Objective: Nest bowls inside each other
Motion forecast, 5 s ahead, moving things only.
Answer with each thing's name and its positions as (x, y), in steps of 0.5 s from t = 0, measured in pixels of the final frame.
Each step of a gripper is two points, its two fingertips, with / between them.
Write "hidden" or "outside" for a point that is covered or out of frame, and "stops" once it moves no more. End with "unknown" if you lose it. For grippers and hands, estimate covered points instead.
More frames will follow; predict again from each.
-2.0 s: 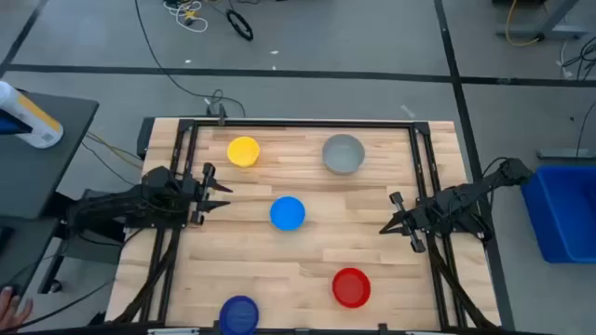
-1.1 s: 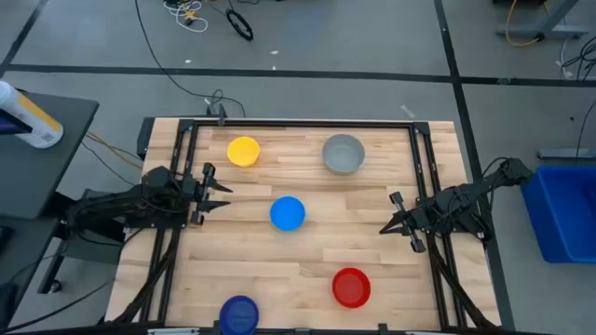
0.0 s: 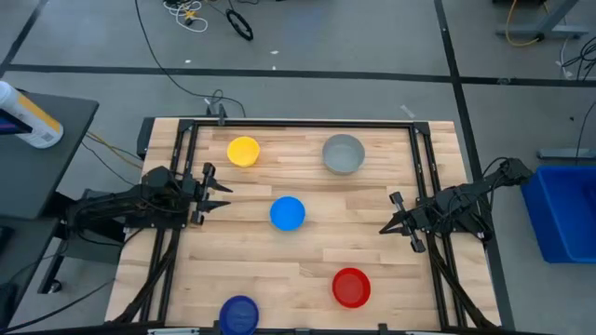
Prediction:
light blue bowl: (288, 214) (288, 214) (288, 214) (288, 214) (288, 214) (288, 214) (288, 214) (288, 214) (290, 216) (290, 216) (297, 188)
robot's left gripper: (233, 191)/(231, 202) (231, 189)/(228, 200) (231, 190)/(228, 200) (232, 190)/(229, 200) (232, 186)/(230, 196) (234, 178)/(235, 188) stops
robot's right gripper: (380, 234)/(380, 233) (384, 234)/(383, 234) (391, 231)/(390, 230) (389, 214)/(389, 213) (375, 199)/(375, 198) (356, 190)/(357, 184) (311, 208)/(312, 199) (297, 207)/(299, 199) (297, 206)/(299, 199) (294, 207)/(294, 207) (297, 166)/(297, 166)

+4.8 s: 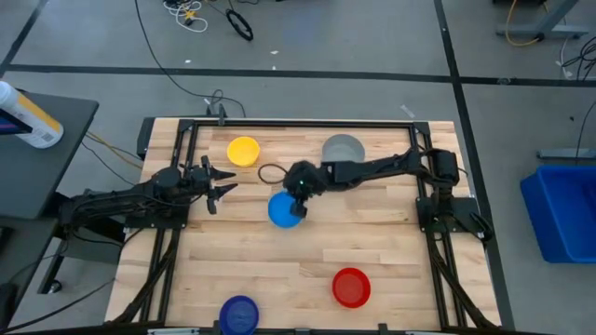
gray bowl: (344, 154) (344, 154) (342, 154) (338, 161) stops
light blue bowl: (286, 209) (315, 156) (338, 154) (338, 160) stops
robot's right gripper: (288, 191)/(289, 191) (321, 140)/(321, 139) (345, 143)/(345, 143) (343, 152)/(346, 148) (333, 157)/(338, 149) (344, 232)/(348, 221) (353, 268)/(358, 258) (355, 277)/(360, 267) (353, 275)/(355, 271) (353, 278)/(355, 272) (355, 274)/(356, 272)

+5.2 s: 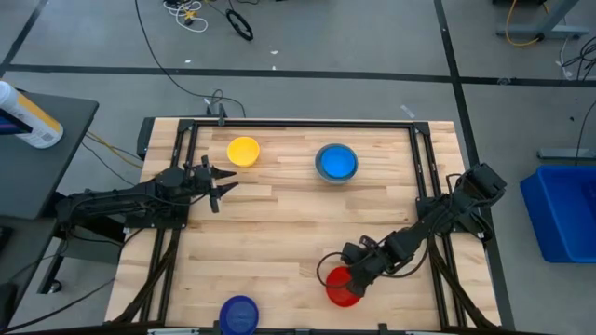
red bowl: (345, 287) (319, 208) (333, 179) (340, 164) (339, 170) stops
yellow bowl: (243, 152) (243, 152) (243, 152) (243, 152) (243, 152) (243, 152) (243, 152) (244, 152) (248, 152) (261, 153) (275, 154)
robot's left gripper: (237, 174)/(239, 183) (236, 174)/(239, 183) (237, 174)/(239, 183) (237, 174)/(239, 183) (237, 174)/(239, 183) (236, 173)/(239, 182) (234, 169)/(238, 177) (244, 160)/(249, 168) (244, 163)/(249, 169) (262, 165)/(262, 166) (283, 169)/(283, 170)
robot's right gripper: (346, 269)/(347, 269) (327, 193)/(327, 193) (345, 147)/(345, 147) (351, 154)/(351, 154) (345, 162)/(348, 160) (325, 151)/(332, 142) (297, 170)/(300, 162) (305, 189)/(307, 178) (306, 206)/(307, 194) (297, 230)/(297, 220) (347, 218)/(347, 210)

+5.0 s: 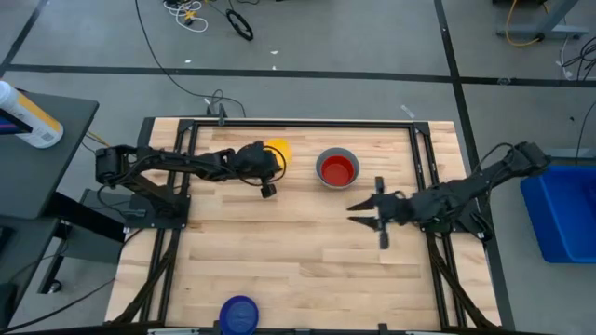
yellow bowl: (275, 154) (320, 165) (336, 166) (335, 167) (334, 172) stops
robot's left gripper: (283, 169)/(283, 170) (323, 185)/(323, 185) (337, 182)/(337, 182) (333, 183)/(333, 184) (332, 182)/(331, 189) (339, 174)/(337, 189) (303, 199)/(299, 214) (259, 246)/(257, 263) (245, 280)/(244, 297) (243, 285)/(243, 301) (241, 292)/(240, 307)
robot's right gripper: (347, 218)/(347, 210) (361, 215)/(361, 208) (362, 220)/(362, 213) stops

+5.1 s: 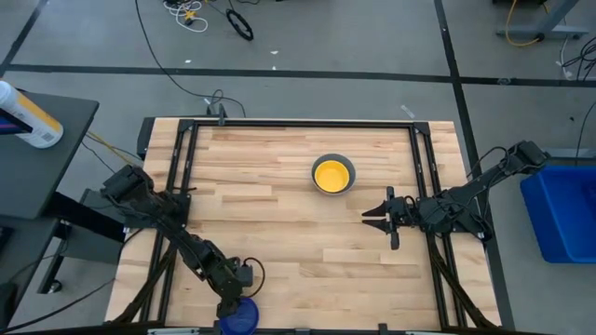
dark blue bowl: (238, 316) (254, 296) (307, 218) (320, 170) (324, 176) (321, 178) stops
robot's left gripper: (241, 295)/(240, 306) (256, 285)/(256, 285) (313, 189)/(313, 189) (324, 155)/(324, 156) (331, 161)/(331, 161) (322, 164)/(322, 164) (325, 152)/(324, 166) (347, 155)/(347, 159) (352, 164)/(352, 165) (351, 168)/(351, 168) (349, 170)/(349, 170)

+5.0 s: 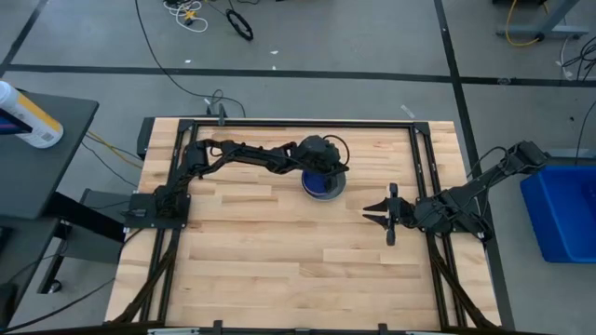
robot's left gripper: (349, 170)/(349, 170) (323, 164)/(323, 164) (243, 188)/(243, 188) (232, 202)/(232, 202) (232, 202)/(232, 203) (232, 203)/(232, 205) (232, 186)/(232, 188) (232, 202)/(232, 204) stops
robot's right gripper: (363, 215)/(363, 209) (364, 216)/(365, 211) (368, 216)/(368, 210) (368, 216)/(368, 210) (388, 223)/(386, 218) (386, 234)/(384, 229) (371, 198)/(372, 193) stops

